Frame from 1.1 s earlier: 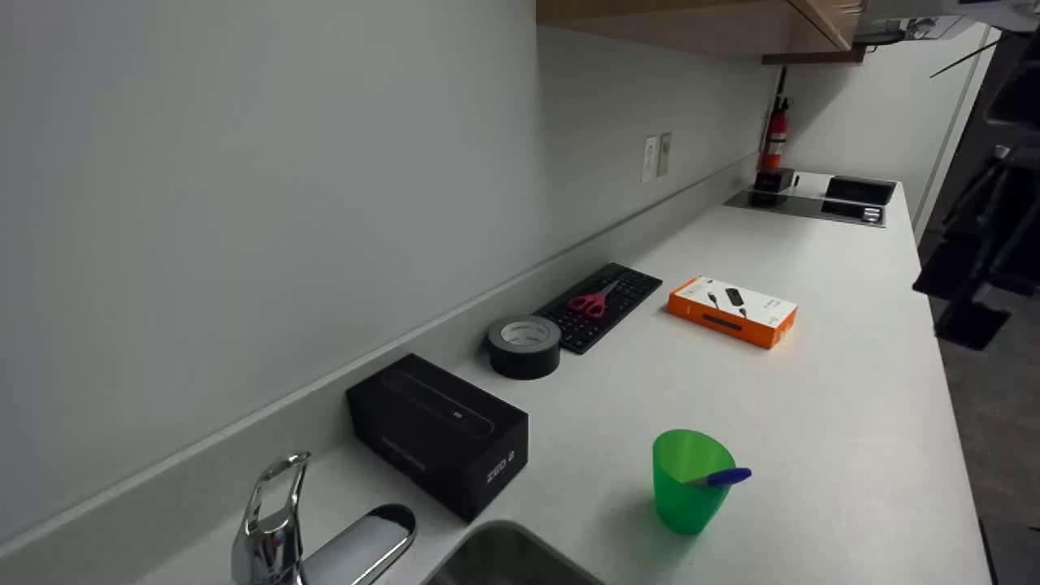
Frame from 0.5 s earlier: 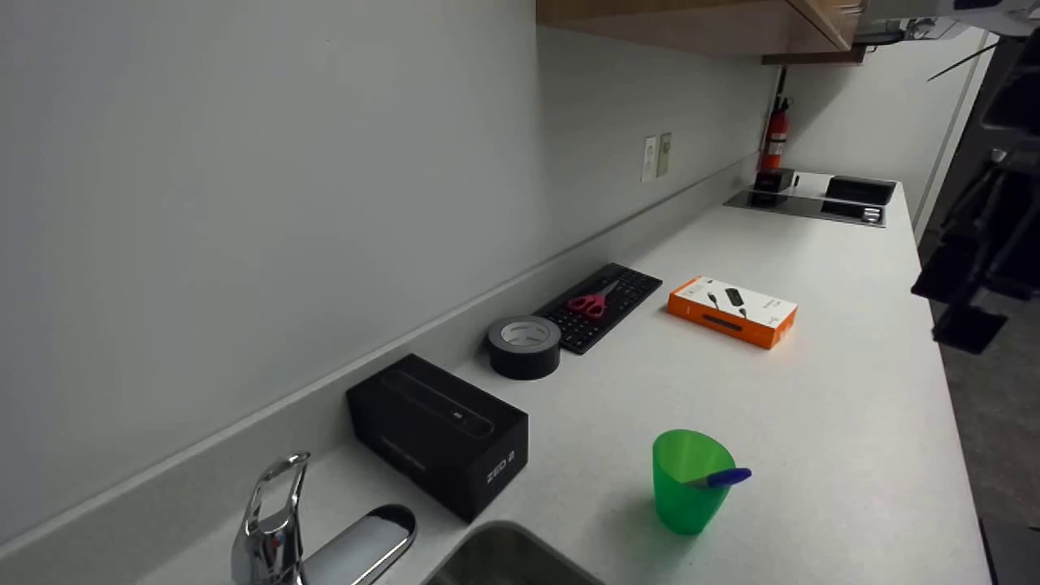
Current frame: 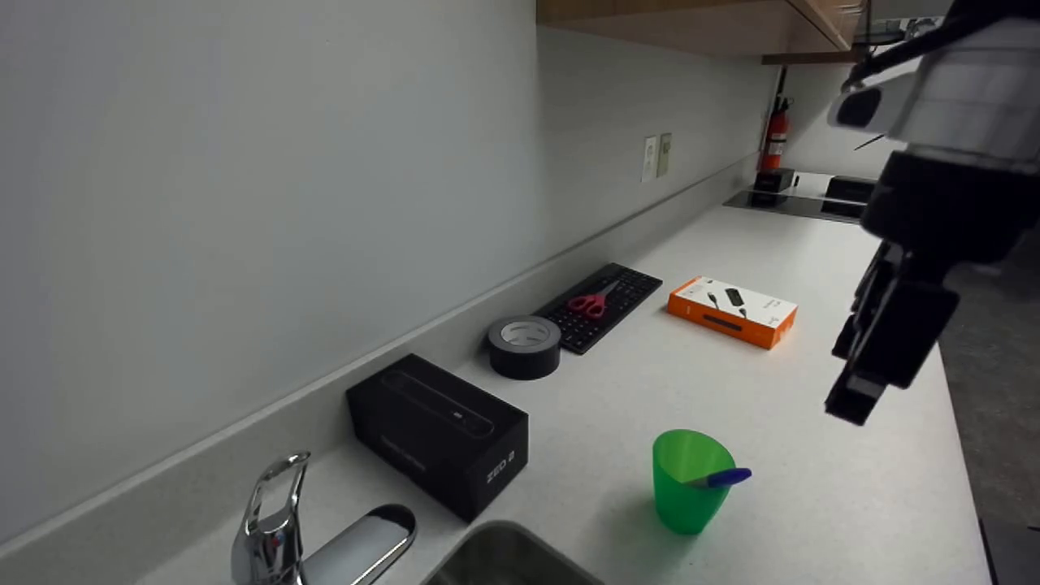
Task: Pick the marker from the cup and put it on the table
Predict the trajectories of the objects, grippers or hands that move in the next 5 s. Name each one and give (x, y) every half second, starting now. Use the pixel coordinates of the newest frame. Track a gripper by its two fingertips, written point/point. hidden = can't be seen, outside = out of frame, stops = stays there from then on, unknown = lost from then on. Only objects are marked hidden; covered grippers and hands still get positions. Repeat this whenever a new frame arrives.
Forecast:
grey marker with blue cap: (709, 483) (709, 483) (709, 483) (708, 483) (702, 484) (682, 477) (680, 409) (694, 341) (691, 406) (676, 435) (676, 435)
green plastic cup: (692, 481) (692, 481) (692, 481) (692, 481) (688, 483) (657, 499) (646, 480) stops
gripper: (848, 357)/(845, 411) (791, 417)/(776, 477) (787, 421)/(771, 481) (755, 440)/(732, 500) (730, 471)/(717, 506) (722, 455)/(718, 466) (724, 383)/(719, 390) (744, 319)/(738, 324) (727, 406)/(719, 410) (713, 456)/(696, 467) (735, 429)/(693, 455)

